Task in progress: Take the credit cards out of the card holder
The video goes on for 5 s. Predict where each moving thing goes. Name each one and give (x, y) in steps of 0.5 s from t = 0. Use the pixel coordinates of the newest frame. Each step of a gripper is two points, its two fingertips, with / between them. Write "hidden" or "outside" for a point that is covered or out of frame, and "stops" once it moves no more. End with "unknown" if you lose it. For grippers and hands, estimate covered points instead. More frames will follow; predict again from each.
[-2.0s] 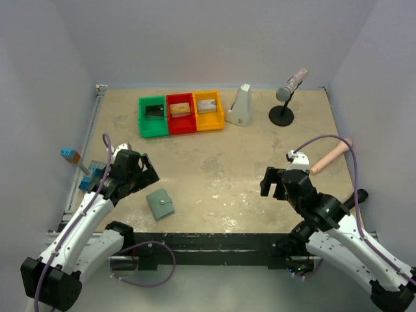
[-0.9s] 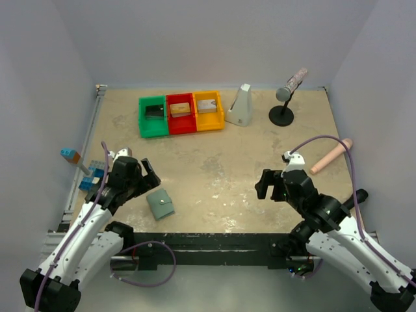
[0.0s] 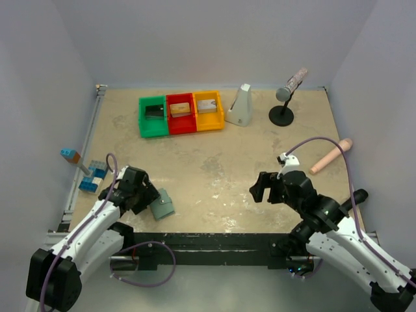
green card holder: (160, 204) (167, 202) (182, 203) (189, 205) (189, 205) (190, 206) (194, 207) stops
robot's left gripper: (146, 206)/(159, 196) (155, 200)/(160, 197) (169, 200)/(174, 197) (179, 199)/(185, 195) (168, 201)/(174, 197) (171, 204)/(173, 203) (181, 205)/(182, 205) (180, 205)/(181, 205) (183, 205)/(184, 204) (183, 205)/(183, 205) (180, 206)/(180, 206)
robot's right gripper: (250, 189)/(271, 187) (245, 190)/(264, 188) (230, 197)/(247, 194) (211, 201)/(227, 199) (201, 202)/(216, 201) (192, 199)/(206, 199) (190, 194)/(202, 195) (201, 193)/(213, 194) (200, 209)/(209, 209) (201, 212)/(207, 213) (203, 216)/(211, 217)

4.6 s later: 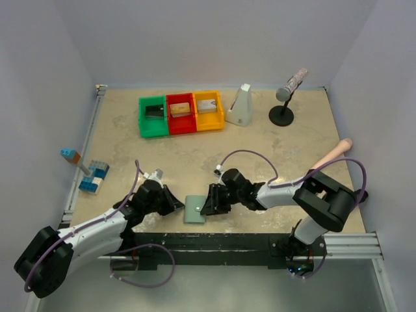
green card holder: (195, 209) (195, 209) (195, 209) (194, 208) (195, 206) (195, 205) (196, 205) (198, 205) (207, 198) (216, 196) (217, 201)
robot's left gripper: (182, 205)/(183, 205) (179, 206)/(180, 206) (179, 206)/(180, 206) (181, 207)/(181, 206) (182, 206)/(182, 206) (182, 206)/(183, 206) (184, 206)/(184, 205) (184, 205)/(184, 205) (181, 202)/(184, 201) (192, 188)/(198, 190) (199, 190)/(200, 196)
robot's right gripper: (201, 213)/(206, 214) (203, 219)/(211, 219) (198, 222)/(205, 222) (198, 219)/(204, 219) (198, 217)/(204, 217) (200, 212)/(207, 214) (200, 213)/(206, 213) (203, 213)/(203, 213) (211, 207)/(211, 207) (223, 205)/(223, 205) (224, 212)/(224, 212)

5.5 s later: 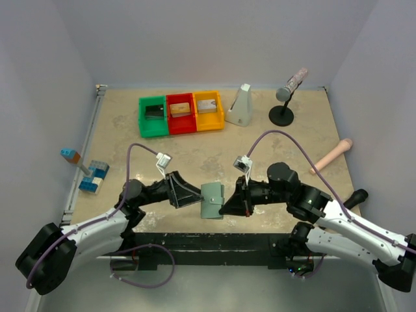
green card holder: (212, 201) (210, 201) (208, 200) (208, 197) (204, 181) (196, 181) (196, 186) (197, 188) stops
robot's left gripper: (204, 192)/(203, 197) (205, 193)/(204, 196) (204, 194)/(204, 194) (204, 193)/(204, 194) (201, 170)/(203, 170) (190, 178)/(192, 178) (191, 182)/(194, 182) (193, 184)/(196, 183) stops
robot's right gripper: (220, 211)/(220, 211) (217, 210)/(217, 210) (218, 210)/(218, 210) (224, 206)/(232, 194) (225, 190)/(244, 180) (212, 179)/(233, 169) (202, 183)/(221, 173) (198, 187)/(214, 178) (199, 188)/(213, 179) (202, 185)/(209, 181) (203, 185)/(205, 184)

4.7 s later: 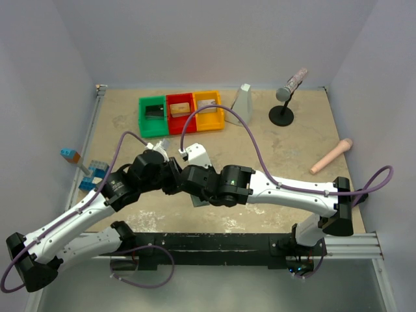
green card holder: (198, 189) (198, 189) (197, 190) (197, 190) (198, 191) (201, 196) (204, 199) (207, 202) (208, 203) stops
robot's left gripper: (194, 184)/(196, 183) (194, 185)/(196, 184) (193, 186)/(195, 185) (192, 187)/(194, 185) (192, 187)/(194, 186) (197, 191)/(199, 191) (202, 191)/(202, 192) (205, 194)/(205, 195) (204, 197)/(204, 198) stops
robot's right gripper: (202, 185)/(207, 182) (204, 185)/(204, 185) (204, 186)/(204, 186) (208, 185)/(208, 185) (217, 184)/(222, 182) (205, 204)/(212, 197) (211, 203)/(215, 200) (217, 199)/(223, 195) (217, 198)/(225, 192) (220, 197)/(228, 191) (215, 198)/(223, 193)

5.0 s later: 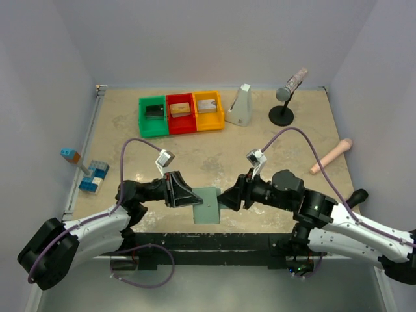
green card holder: (206, 205) (205, 207) (205, 206) (231, 192) (236, 184) (226, 188) (219, 190) (214, 193) (211, 198) stops
robot's left gripper: (204, 199)/(203, 199) (203, 199)/(202, 200) (204, 197)/(202, 198) (197, 174)/(201, 182) (172, 177)/(191, 177) (191, 180)/(203, 183) (201, 182)/(210, 187) (203, 187)/(208, 191) (206, 192)/(206, 192) (200, 196)/(201, 196) (201, 196)/(202, 196)
robot's right gripper: (215, 199)/(223, 193) (207, 205)/(212, 200) (211, 204)/(211, 204) (235, 189)/(236, 189) (249, 182)/(249, 182) (238, 187)/(239, 187) (232, 190)/(232, 190) (227, 194)/(227, 194) (227, 196)/(228, 196) (232, 193)/(234, 193) (212, 204)/(212, 204)

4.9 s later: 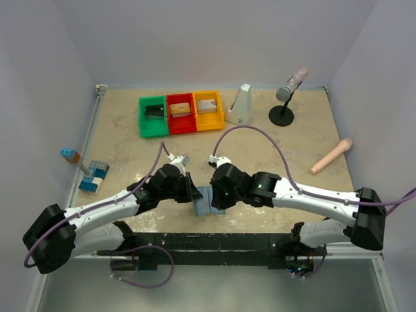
green card holder: (209, 200) (216, 200) (218, 203) (216, 203) (216, 203) (214, 204) stops
robot's left gripper: (200, 196)/(202, 196) (209, 196)/(210, 196) (208, 198)/(209, 198) (192, 194)/(202, 192) (202, 194)/(209, 194) (198, 203)/(204, 203) (198, 202)/(204, 201) (195, 201)/(201, 200) (190, 197)/(197, 197) (195, 194)/(201, 194) (197, 200)/(202, 200)
robot's right gripper: (213, 204)/(213, 204) (221, 198)/(221, 198) (222, 201)/(222, 201) (224, 202)/(224, 202) (225, 202)/(225, 202) (222, 200)/(222, 200) (217, 202)/(217, 202) (223, 206)/(224, 206) (226, 203)/(227, 203) (213, 194)/(221, 191) (205, 203)/(212, 202)

